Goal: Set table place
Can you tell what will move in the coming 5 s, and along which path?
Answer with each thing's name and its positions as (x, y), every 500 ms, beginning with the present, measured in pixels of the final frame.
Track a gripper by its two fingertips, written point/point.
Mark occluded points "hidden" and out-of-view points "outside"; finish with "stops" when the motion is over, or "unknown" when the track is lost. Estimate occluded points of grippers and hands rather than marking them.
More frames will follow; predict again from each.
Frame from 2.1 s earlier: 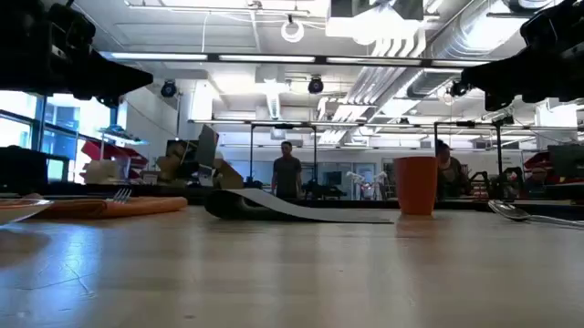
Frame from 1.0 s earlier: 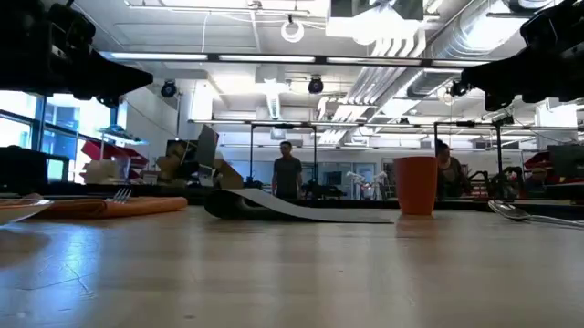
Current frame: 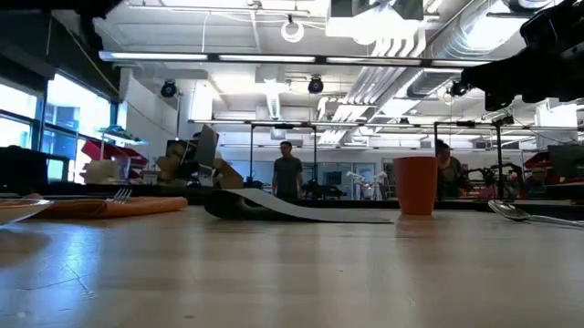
silver fork: (93, 198) (93, 198) (93, 198) (93, 196) (90, 188) (150, 142) (234, 97) (311, 72) (312, 67) (336, 73) (455, 143)
left gripper: outside outside (97, 165)/(113, 165) (99, 193)/(114, 193) (99, 189)/(106, 190) (163, 144)/(167, 143) (245, 98)/(251, 94) (318, 70)/(326, 65) (322, 63)/(330, 59) (320, 64)/(329, 58) (305, 72)/(316, 63)
right gripper: (462, 73)/(463, 77) (462, 73)/(463, 77) (462, 73)/(463, 77) (462, 73)/(463, 77) (462, 73)/(463, 77) (460, 49)/(461, 54) (444, 22)/(445, 31) (399, 6)/(401, 25) (336, 24)/(343, 42) (356, 56)/(359, 62) (447, 133)/(452, 136)

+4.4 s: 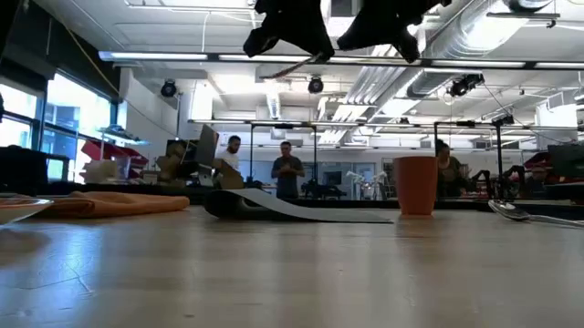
silver fork: (312, 59) (431, 129) (550, 200) (550, 213) stops
orange cloth napkin: (106, 205) (106, 205) (106, 205) (106, 205) (106, 205) (104, 206) (122, 189) (173, 147) (213, 194) stops
left gripper: (323, 62)/(331, 57) (308, 71)/(318, 62) (294, 79)/(306, 67) (245, 99)/(258, 89) (184, 121)/(193, 117) (139, 171)/(148, 169) (111, 200)/(121, 200) outside outside outside outside
right gripper: (338, 41)/(340, 47) (428, 118)/(433, 122) (519, 195)/(527, 196) (518, 206)/(525, 207) (476, 149)/(490, 162) (444, 111)/(458, 131) (415, 76)/(427, 101) (390, 46)/(396, 74) (369, 31)/(374, 57) (327, 119)/(340, 140) (293, 134)/(305, 149)

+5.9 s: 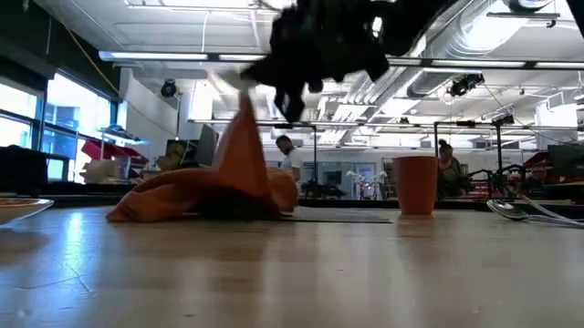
orange cloth napkin: (217, 180) (211, 189) (207, 194) (205, 195) (205, 186) (216, 136) (280, 100) (304, 105) (253, 94) (267, 87) (301, 83)
right gripper: (240, 74)/(244, 77) outside outside outside (258, 198)/(276, 206) outside outside outside outside outside outside

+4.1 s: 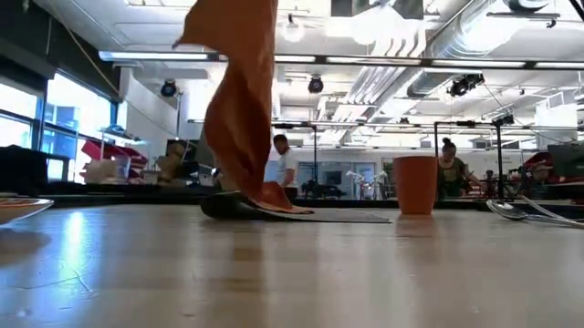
orange cloth napkin: (240, 91) (274, 87) (308, 82) (304, 91) (307, 85) (308, 79) (310, 80) (303, 85) (293, 89) (277, 85) (268, 96)

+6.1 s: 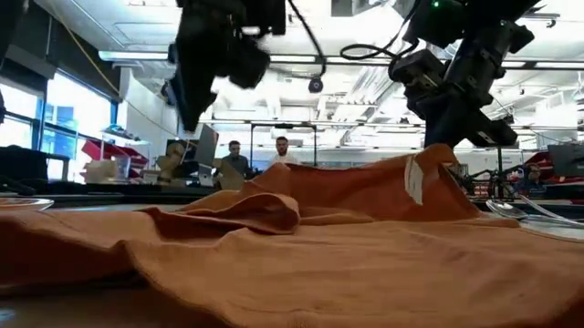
orange cloth napkin: (306, 244) (306, 244) (304, 242) (298, 229) (288, 217) (292, 228) (290, 230) (288, 232) (287, 237) (287, 246) (287, 255)
left gripper: (187, 132)/(193, 130) (194, 209)/(213, 200) (182, 183)/(190, 183) (161, 89)/(167, 89) (181, 111)/(186, 110) (192, 121)/(195, 117) outside outside outside outside outside
right gripper: (428, 155)/(435, 157) (431, 154)/(438, 155) (437, 148)/(444, 149) (446, 135)/(453, 136) (416, 142)/(423, 144) (407, 141)/(419, 149) outside outside outside outside outside

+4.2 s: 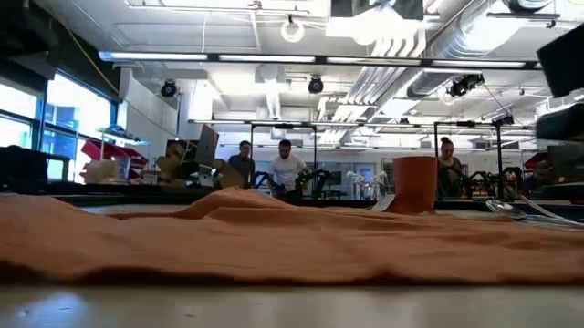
orange cloth napkin: (287, 241) (287, 250) (287, 258) (290, 192) (292, 183) (296, 209) (301, 211) (307, 213) (307, 216) (306, 220) (351, 228)
left gripper: outside outside outside outside (161, 117)/(168, 117) (161, 127)/(168, 127) (162, 145)/(169, 145) (162, 163)/(170, 163) (169, 172)/(179, 170) (178, 178)/(190, 174) (187, 202)/(196, 200)
right gripper: outside outside outside outside (485, 144)/(492, 144) (477, 153)/(484, 153) (464, 169)/(471, 168) (451, 185)/(459, 184) (494, 196)/(504, 194) (552, 206)/(563, 202) outside

